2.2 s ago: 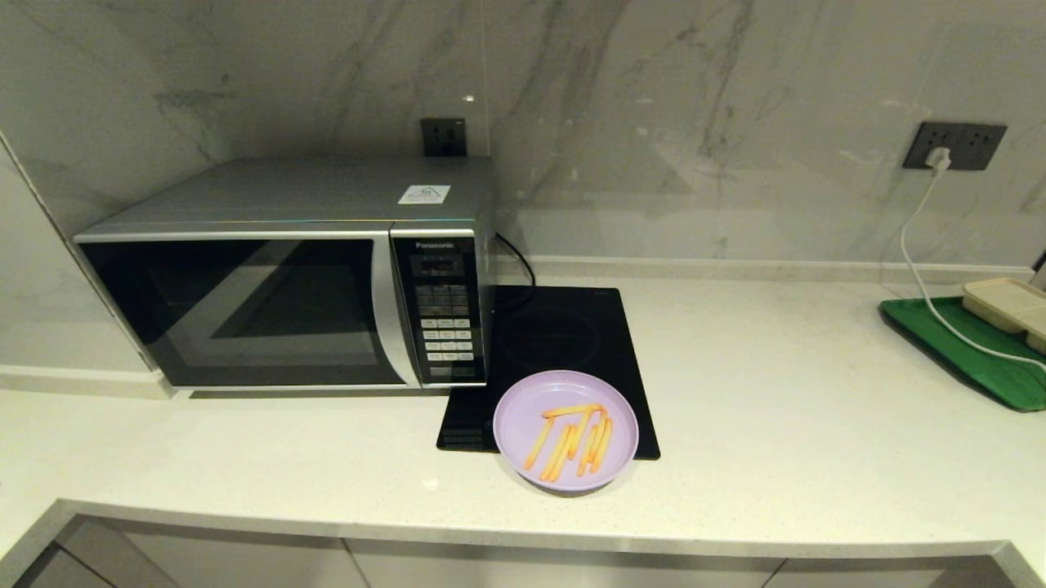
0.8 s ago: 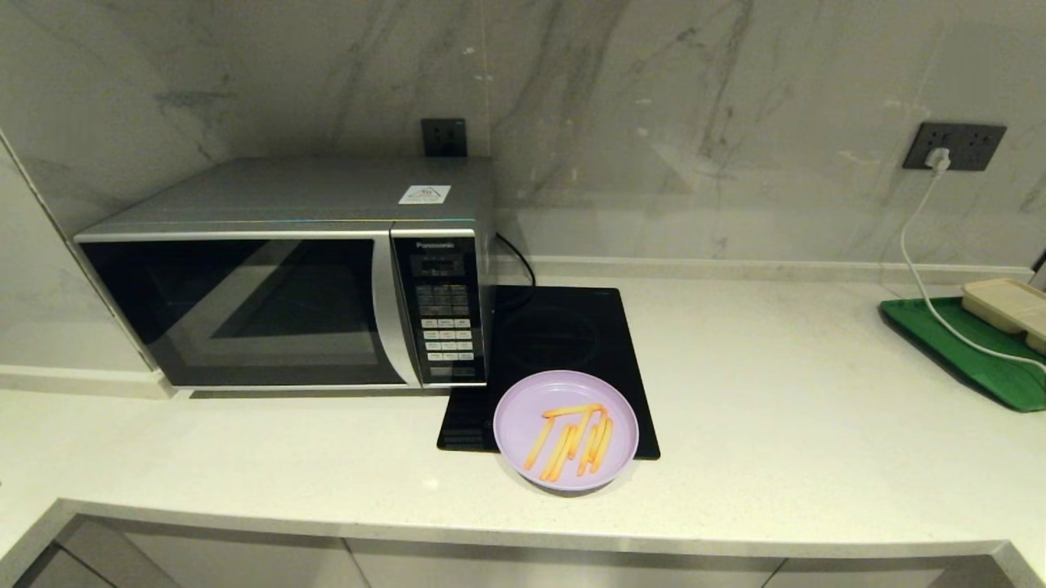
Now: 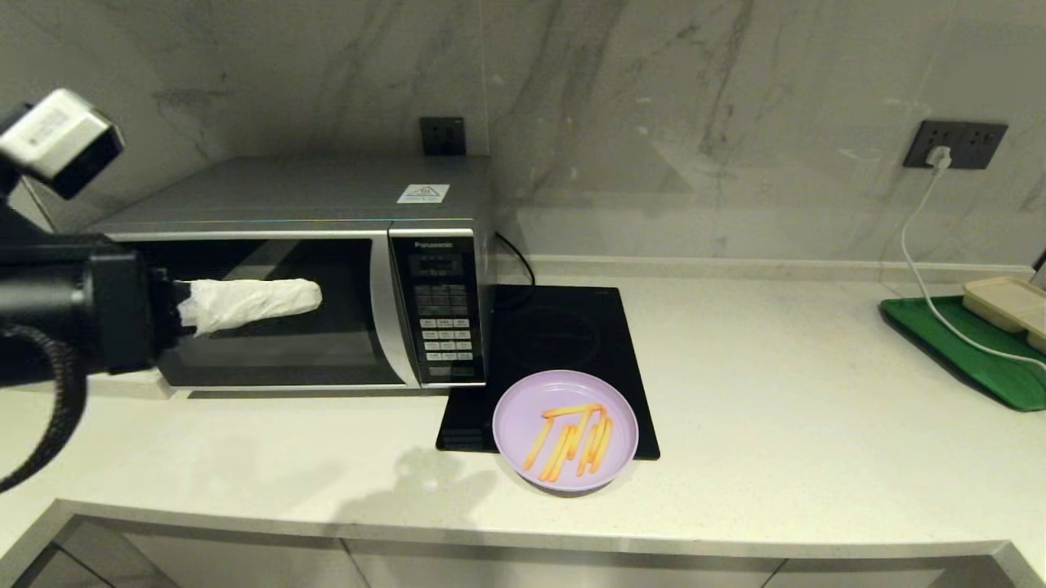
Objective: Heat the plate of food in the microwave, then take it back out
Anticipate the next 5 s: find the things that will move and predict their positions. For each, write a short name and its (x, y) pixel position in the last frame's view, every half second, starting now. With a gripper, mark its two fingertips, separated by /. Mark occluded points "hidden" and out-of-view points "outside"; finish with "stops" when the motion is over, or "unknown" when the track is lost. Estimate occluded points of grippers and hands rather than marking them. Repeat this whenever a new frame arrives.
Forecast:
robot's left gripper: (314, 302)/(315, 302) (299, 389)/(299, 391) (322, 394)/(317, 407) (347, 373)/(352, 393) (350, 349)/(356, 370) (353, 340)/(365, 363) (375, 340)/(387, 365) (367, 330)/(384, 357) (376, 332)/(392, 360) (383, 333)/(399, 359) (387, 334)/(402, 356)

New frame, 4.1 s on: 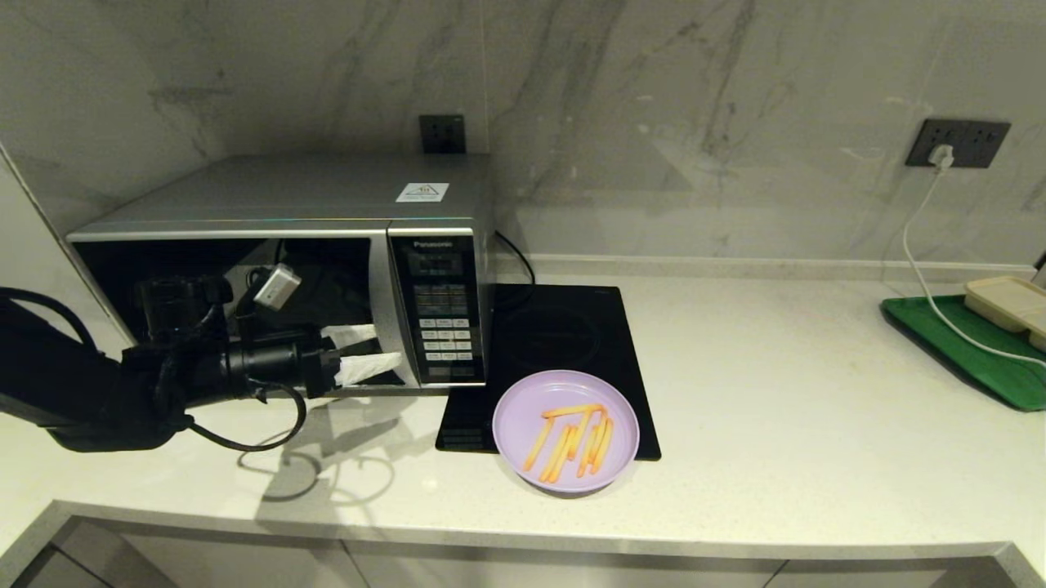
robot's left gripper: (380, 333)/(396, 361) (383, 334)/(399, 359) (388, 335)/(403, 354) (393, 327)/(402, 348) (398, 330)/(403, 354) (398, 336)/(400, 357) (380, 343)/(375, 364) (365, 346)/(362, 367) (373, 339)/(372, 361) (383, 338)/(383, 362) (396, 340)/(395, 367)

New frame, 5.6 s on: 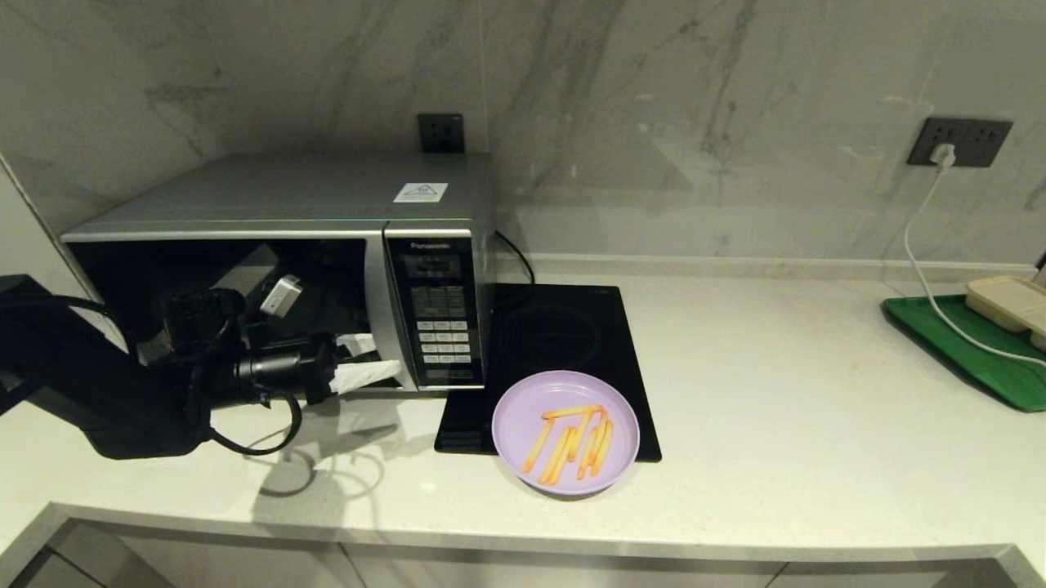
robot's left gripper: (403, 348)/(400, 377) (401, 373)/(394, 408) (381, 371)/(376, 405) (285, 381)/(286, 424) (251, 346)/(269, 368) (249, 188)/(252, 188) (301, 153)/(303, 154) (337, 183)/(340, 184) (338, 202)/(340, 202) (347, 214)/(350, 214) (360, 230)/(362, 230)

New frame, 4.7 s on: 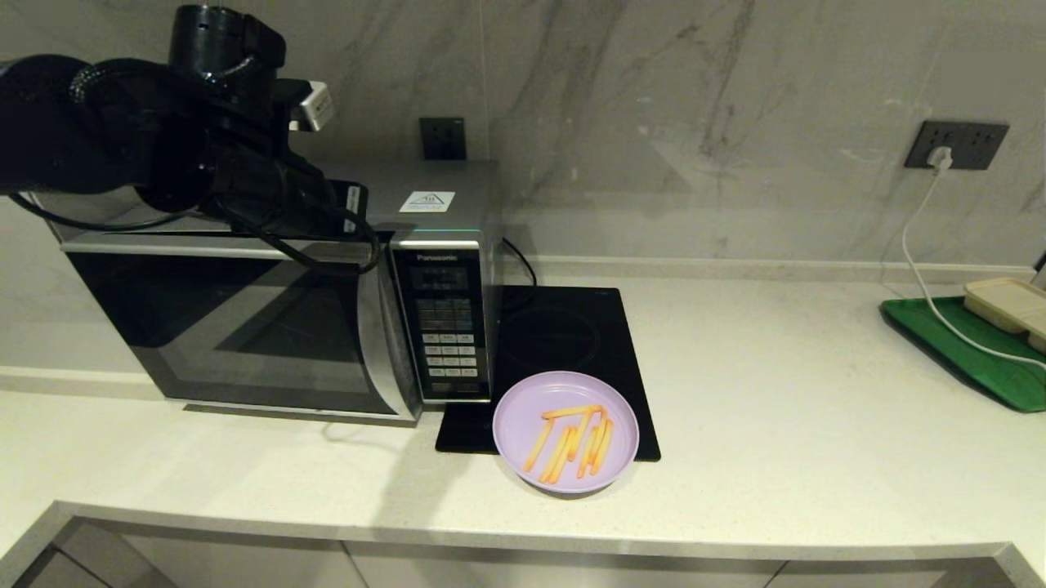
microwave door with silver handle: (250, 328) (246, 335) (242, 341) (237, 347) (235, 350) (235, 350) (222, 366) (201, 390) (189, 398) stops
robot's left gripper: (354, 218)/(356, 219) (361, 234)/(363, 234) (329, 243)/(331, 243) (199, 227)/(202, 228) (292, 197)/(295, 197) (348, 245)/(351, 246) (302, 279)/(305, 280) (178, 304)/(181, 304) (117, 333)/(120, 334) (108, 257)/(112, 258) (201, 315)/(204, 315)

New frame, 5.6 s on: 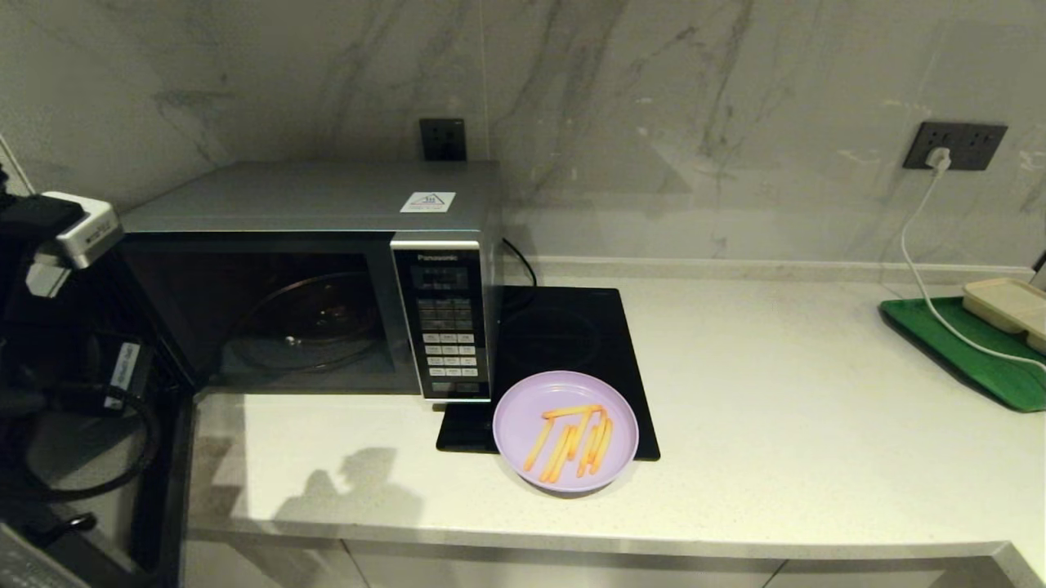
microwave door with silver handle: (98, 423) (74, 411) (62, 402) stops
robot's left gripper: (136, 359)/(140, 360) (77, 372)/(81, 373) (42, 381)/(46, 381) (184, 395)/(187, 395) (386, 419)/(388, 419) (426, 428)/(474, 432) (441, 454)/(517, 451) (441, 448)/(520, 438) (433, 448)/(512, 437) (438, 450)/(515, 442) (440, 454)/(516, 448)

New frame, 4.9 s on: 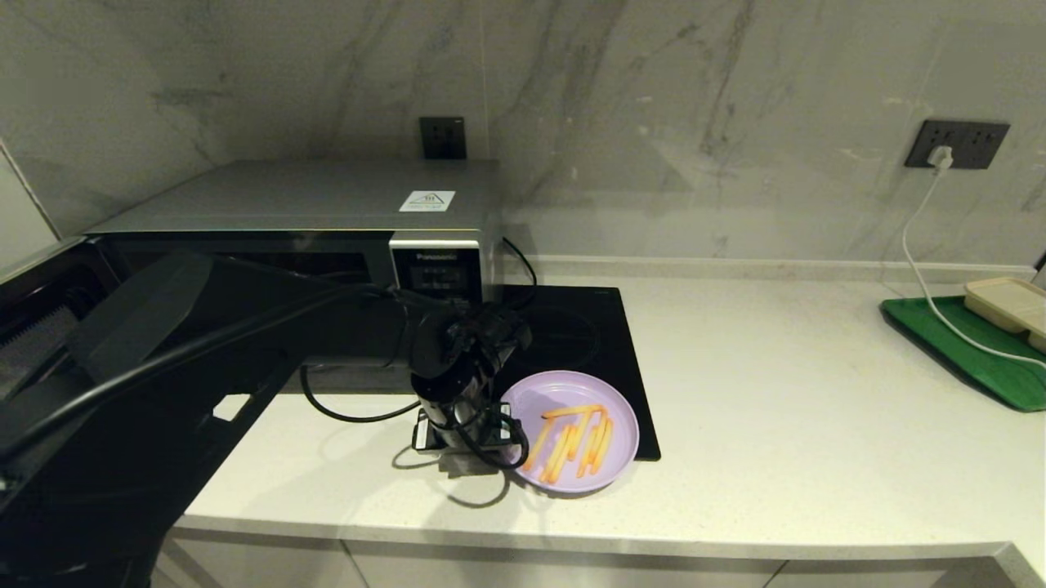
robot's left gripper: (440, 454)/(516, 448) (440, 455)/(517, 454) (440, 456)/(516, 455) (457, 449)/(534, 449) (461, 454)/(538, 453) (451, 446)/(527, 443) (447, 445)/(524, 439) (433, 442)/(508, 435) (434, 451)/(510, 445) (435, 464)/(512, 460) (440, 466)/(517, 463)

